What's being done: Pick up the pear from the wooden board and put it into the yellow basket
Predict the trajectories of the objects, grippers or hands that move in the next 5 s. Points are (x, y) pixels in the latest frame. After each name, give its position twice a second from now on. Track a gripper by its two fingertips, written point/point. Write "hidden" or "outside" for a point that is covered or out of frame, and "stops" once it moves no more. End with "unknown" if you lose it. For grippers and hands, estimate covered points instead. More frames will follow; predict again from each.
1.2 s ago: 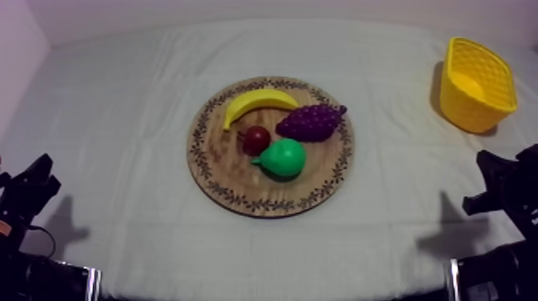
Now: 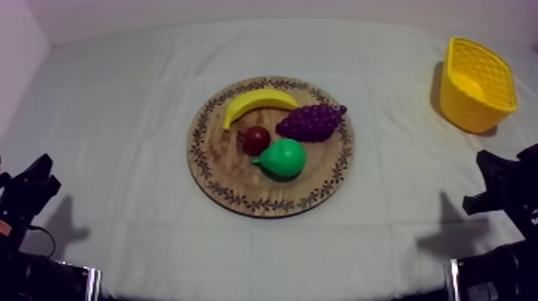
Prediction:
green pear: (282, 158) (282, 158) (282, 158) (282, 158) (282, 158) (282, 158) (282, 158) (283, 156) (310, 117) (364, 61) (410, 59)
red cherry: (256, 140) (256, 140) (256, 140) (256, 140) (256, 140) (256, 140) (256, 140) (255, 140) (256, 134) (260, 127) (261, 131)
robot's right gripper: (481, 148)/(481, 148) (475, 147)/(475, 147) (464, 88)/(464, 88) (402, 44)/(402, 43) (328, 119)/(333, 109) (296, 144)/(318, 96) (273, 165)/(293, 121) (272, 169)/(289, 134) (289, 142)/(305, 114) (371, 51)/(396, 33) (434, 37)/(464, 34)

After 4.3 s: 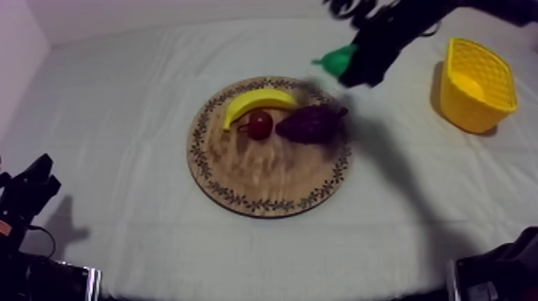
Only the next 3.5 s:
green pear: (346, 62) (391, 60) (437, 57) (466, 62) (469, 78) (471, 94) (472, 100) (472, 100)
red cherry: (259, 125) (261, 129) (262, 134) stops
robot's right gripper: (331, 83)/(352, 59) (417, 39)/(446, 31) (441, 41)/(470, 42) (439, 48)/(477, 52) (454, 40)/(476, 40) (470, 78)/(472, 78) (472, 154)/(472, 154) (486, 148)/(486, 148)

